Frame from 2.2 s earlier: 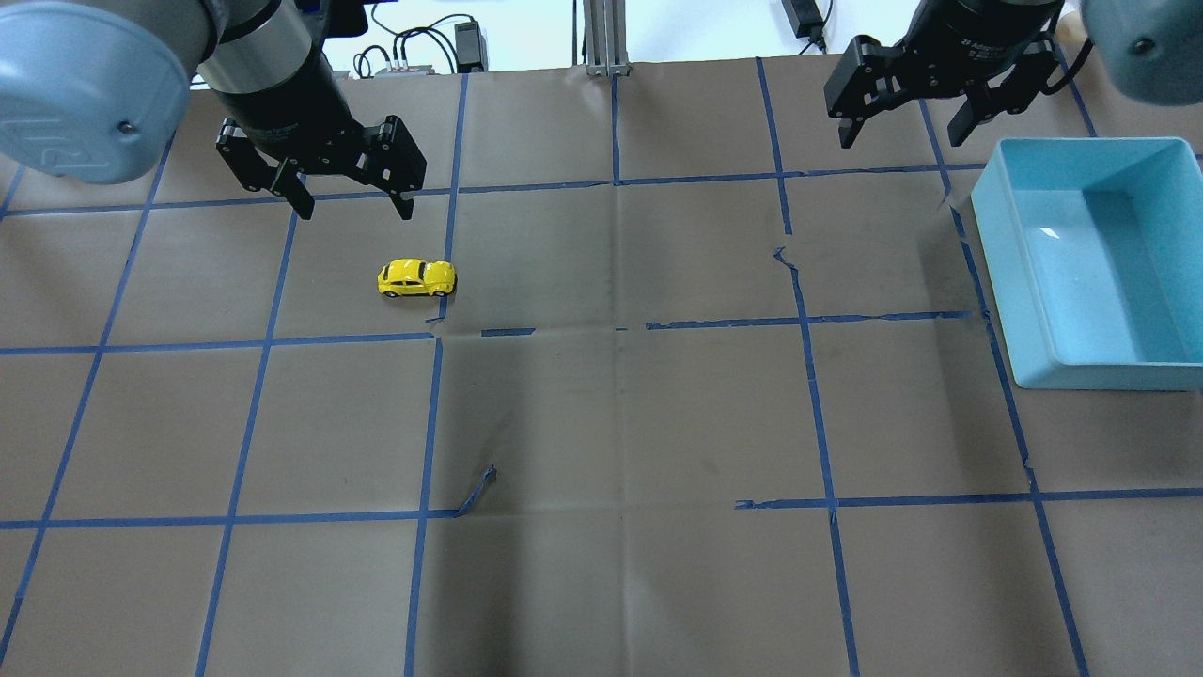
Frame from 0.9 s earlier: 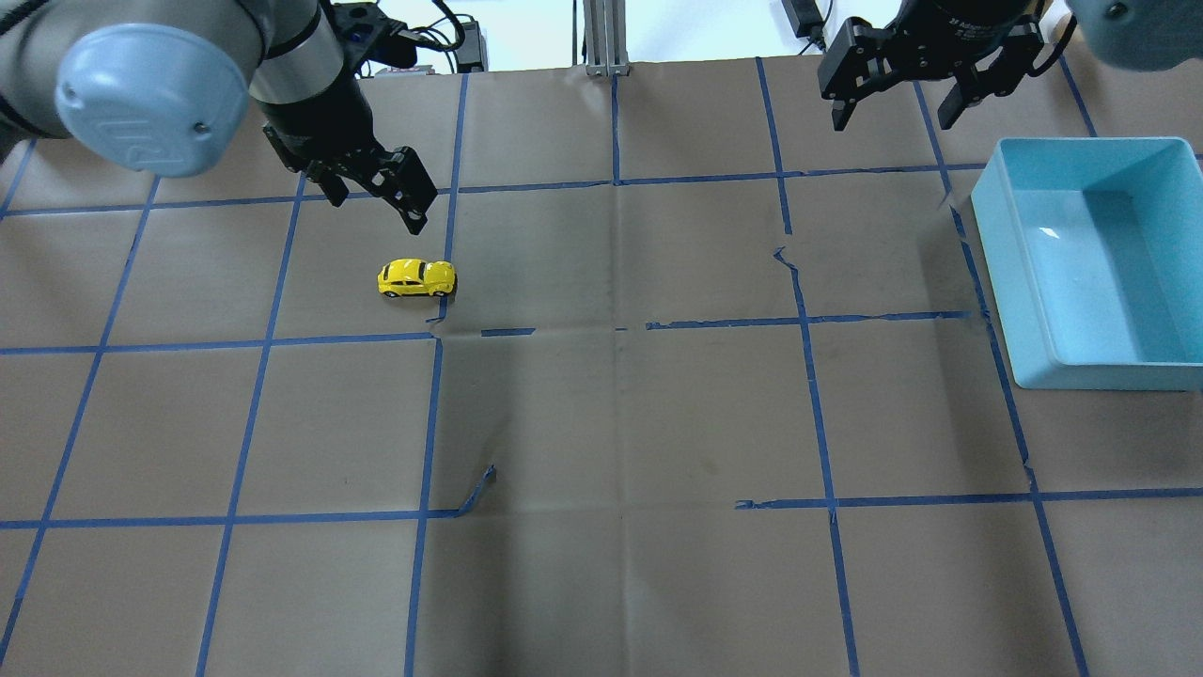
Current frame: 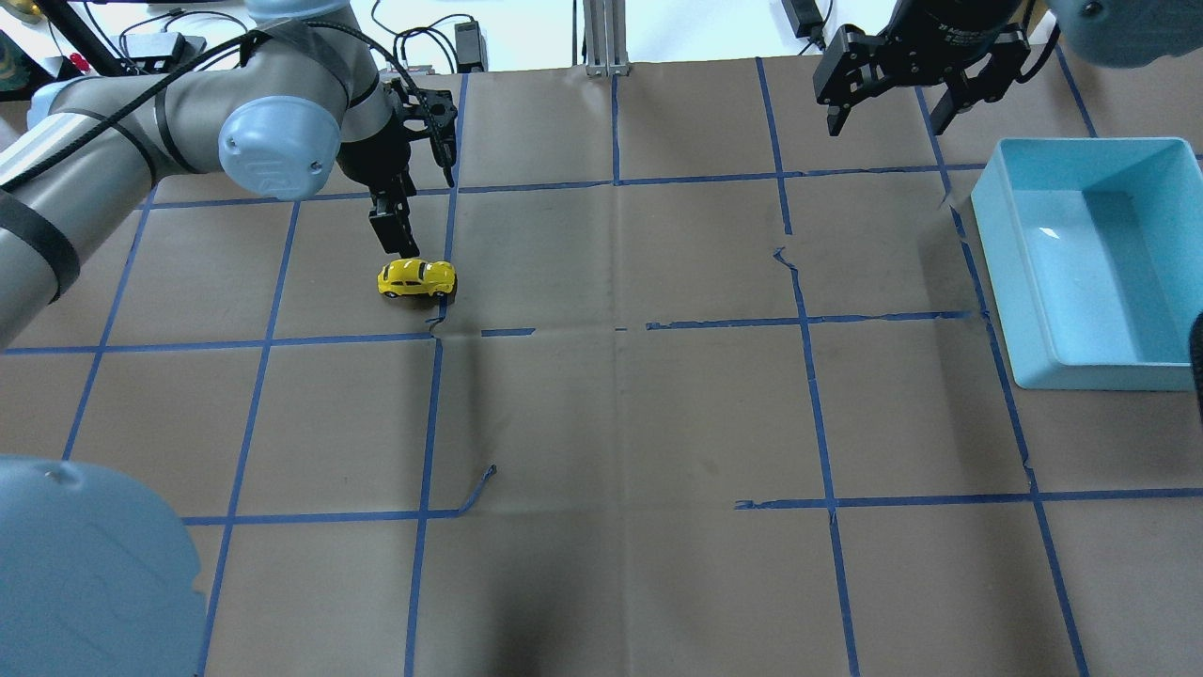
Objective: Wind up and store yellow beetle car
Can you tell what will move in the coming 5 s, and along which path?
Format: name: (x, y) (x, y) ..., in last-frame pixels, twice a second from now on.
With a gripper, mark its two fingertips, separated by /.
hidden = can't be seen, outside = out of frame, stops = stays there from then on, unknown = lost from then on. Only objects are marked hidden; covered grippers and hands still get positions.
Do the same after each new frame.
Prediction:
yellow beetle toy car: (417, 278) (417, 278) (417, 278) (417, 278) (417, 278) (417, 278) (420, 274) (432, 258) (443, 266) (442, 275) (436, 275)
robot's left gripper: (409, 198)/(412, 253) (421, 212)/(409, 264) (412, 227)/(400, 279) (405, 245)/(397, 296) (413, 246)/(405, 295) (416, 250)/(409, 297) (414, 261)/(411, 285) (430, 242)/(427, 267) (439, 251)/(436, 275) (438, 259)/(436, 284) (433, 259)/(431, 283)

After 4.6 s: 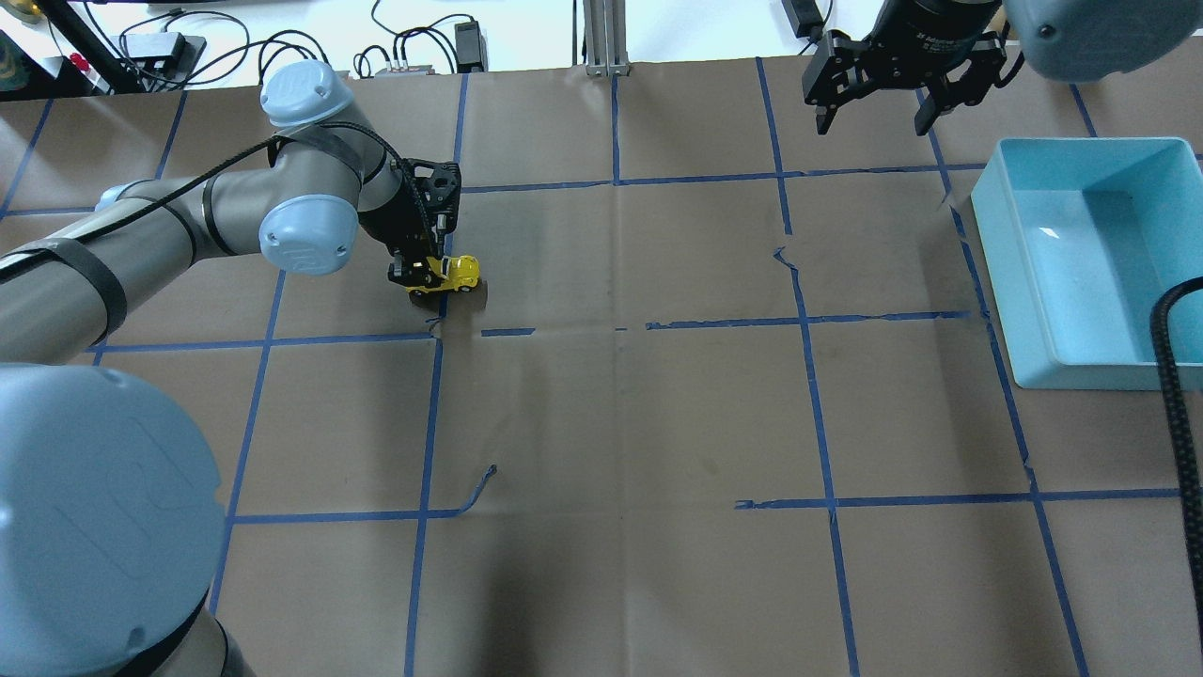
yellow beetle toy car: (442, 275) (435, 275) (430, 278) (429, 277) (427, 276) (425, 276) (412, 276) (403, 276) (393, 276) (391, 276) (383, 276)
robot's left gripper: (438, 260)/(436, 284) (432, 259)/(429, 283) (428, 262)/(426, 286) (426, 262)/(424, 286) (423, 261)/(421, 284) (421, 260)/(419, 284) (410, 260)/(407, 284) (402, 259)/(399, 283) (390, 260)/(387, 284) (389, 261)/(385, 285) (378, 261)/(375, 285)

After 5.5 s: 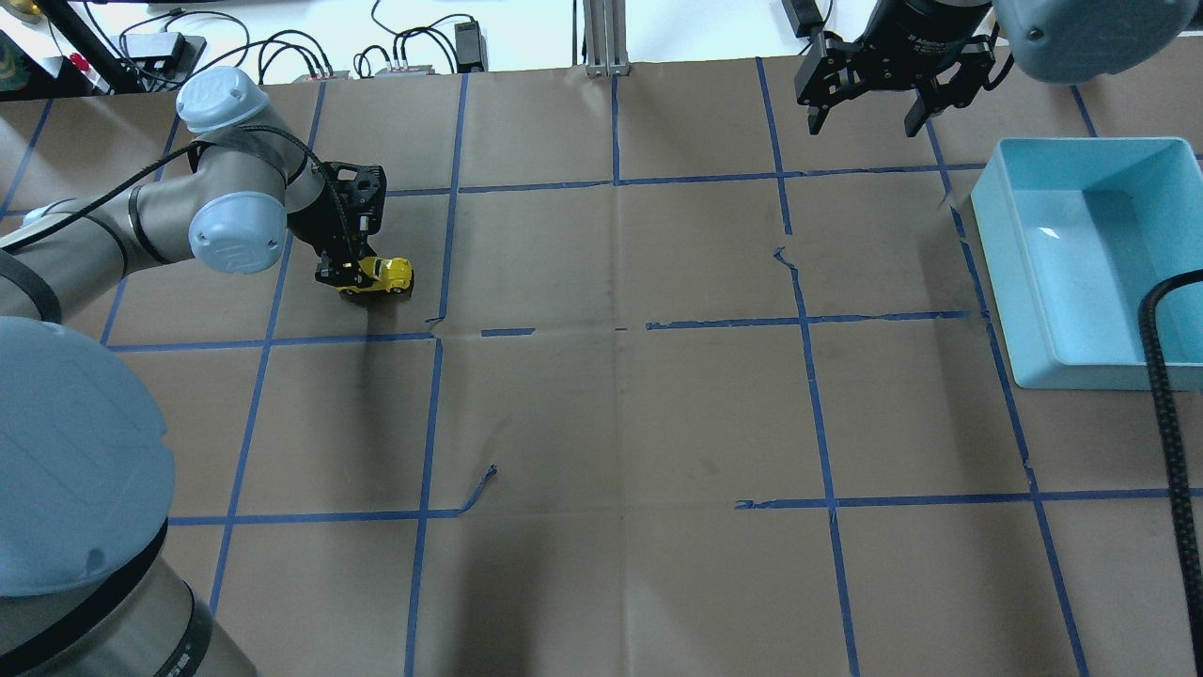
yellow beetle toy car: (374, 276) (360, 278) (352, 278) (348, 278) (342, 278) (337, 278) (330, 278) stops
robot's left gripper: (371, 261)/(368, 285) (358, 263)/(354, 286) (351, 263)/(347, 286) (346, 262)/(342, 286) (339, 263)/(335, 287) (337, 263)/(333, 287) (328, 265)/(324, 288) (328, 265)/(324, 289) (327, 264)/(322, 287) stops

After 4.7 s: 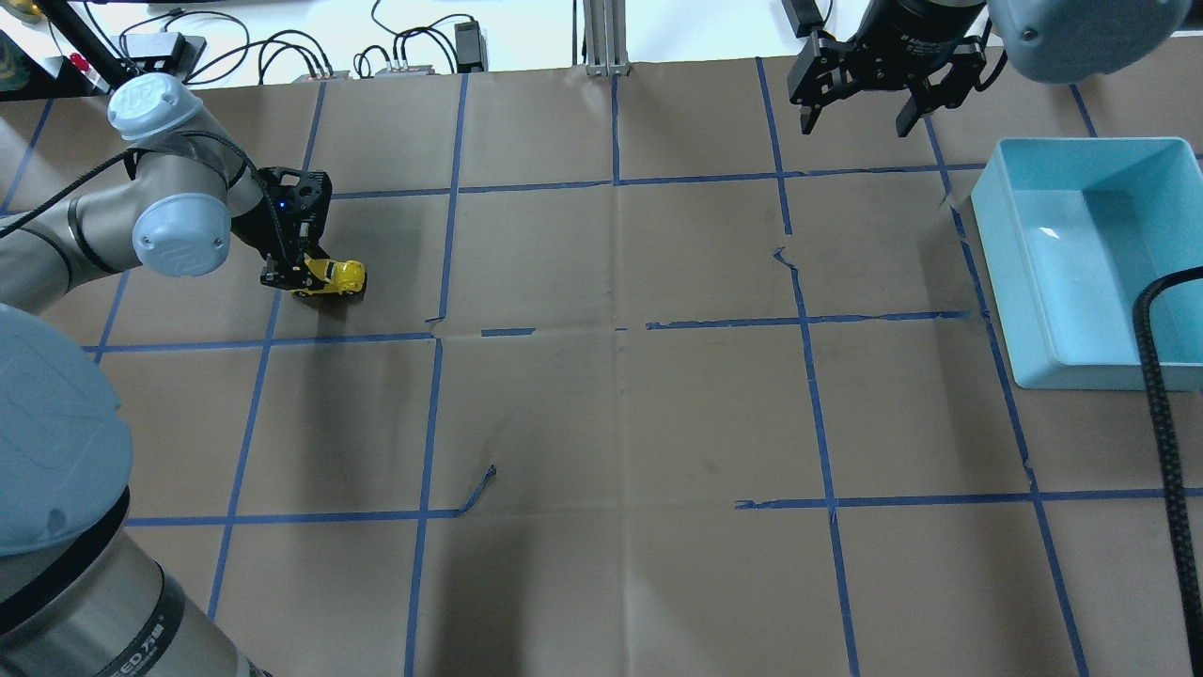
yellow beetle toy car: (327, 278) (317, 280) (333, 280) (606, 269) (821, 260) (866, 253) (912, 247) (927, 244) stops
robot's left gripper: (325, 264)/(321, 288) (315, 266)/(311, 290) (314, 256)/(307, 294) (318, 221)/(320, 275) (319, 204)/(372, 238) (267, 218)/(352, 225) stops
robot's right gripper: (809, 127)/(896, 130) (807, 131)/(894, 134) (805, 133)/(892, 137) (805, 134)/(891, 137) (805, 134)/(891, 137) (805, 133)/(891, 136) (811, 140)/(895, 135) (831, 140)/(903, 109) (867, 172)/(911, 121) (934, 212)/(959, 157) (940, 236)/(954, 181)

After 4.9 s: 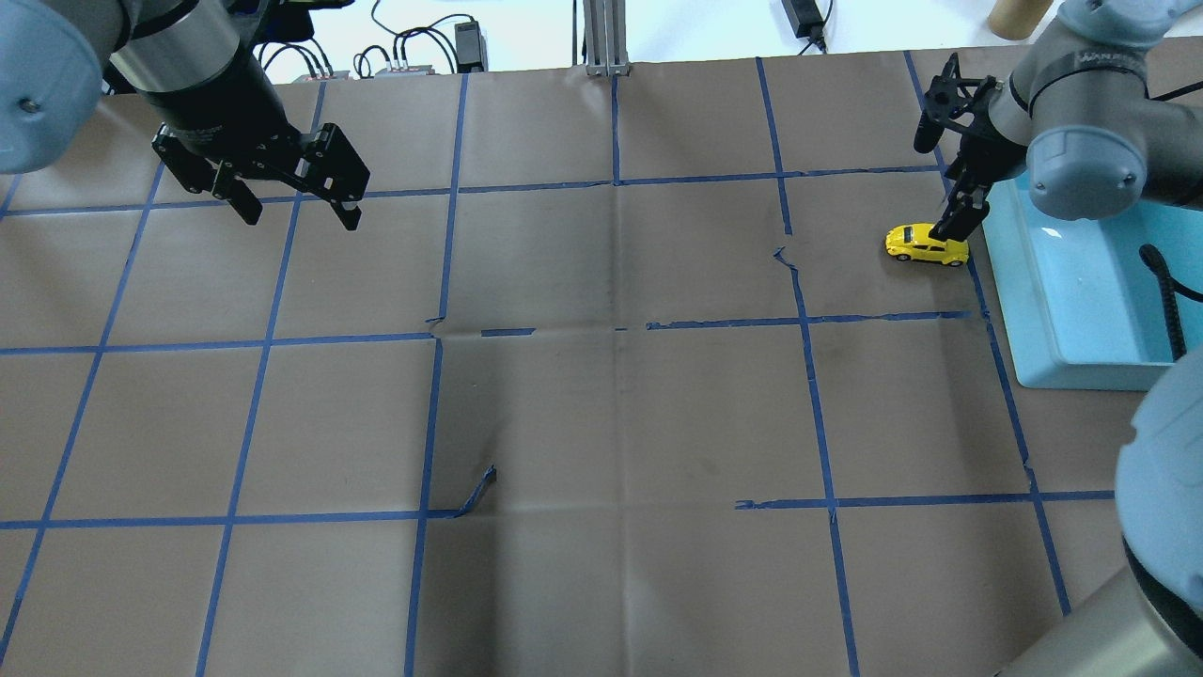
yellow beetle toy car: (927, 244) (927, 244) (929, 240) (938, 221) (955, 183) (1034, 176) (1121, 211) (1095, 259) (1081, 282) stops
robot's right gripper: (937, 233)/(953, 178) (937, 246)/(949, 193) (929, 259)/(938, 210) (932, 242)/(938, 217) (944, 199)/(954, 174) (1023, 164)/(1030, 136) (1126, 214)/(1126, 186) (1103, 270)/(1098, 242) (1085, 290)/(1078, 261) (1128, 252)/(1128, 196) (1137, 137)/(1180, 96)

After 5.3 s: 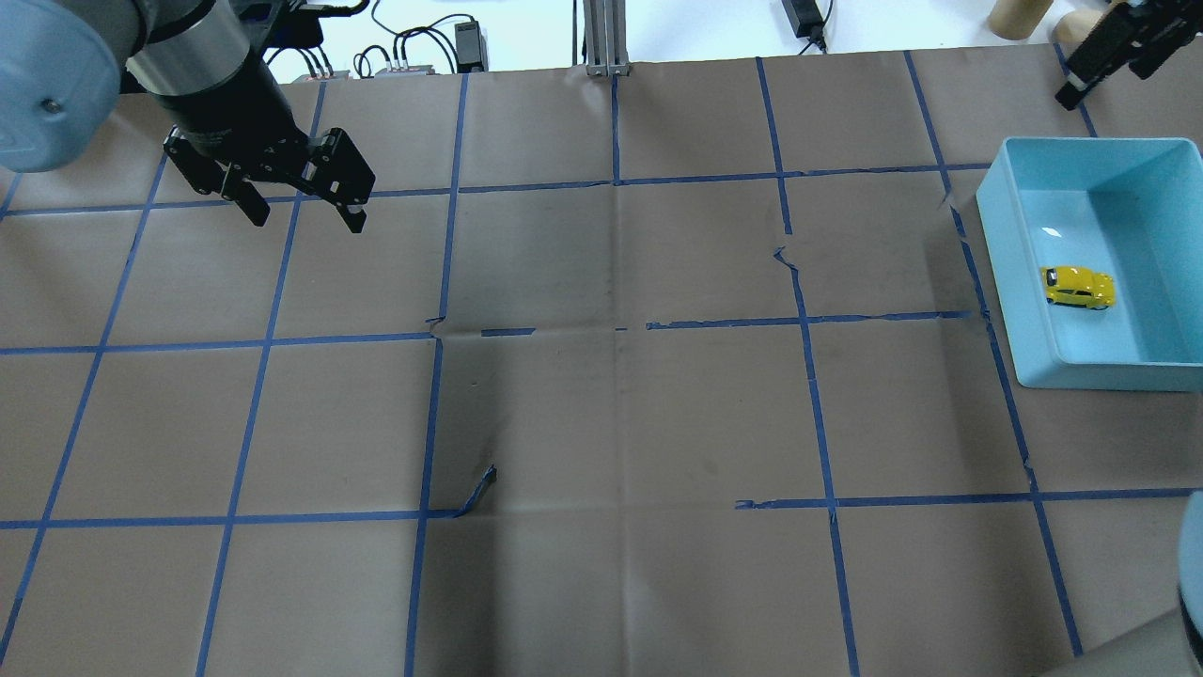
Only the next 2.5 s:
robot's right gripper: (1066, 100)/(1134, 72) (949, 86)/(1042, 78) (815, 149)/(909, 146) (813, 208)/(909, 205) (824, 204)/(922, 199) (827, 202)/(926, 197)

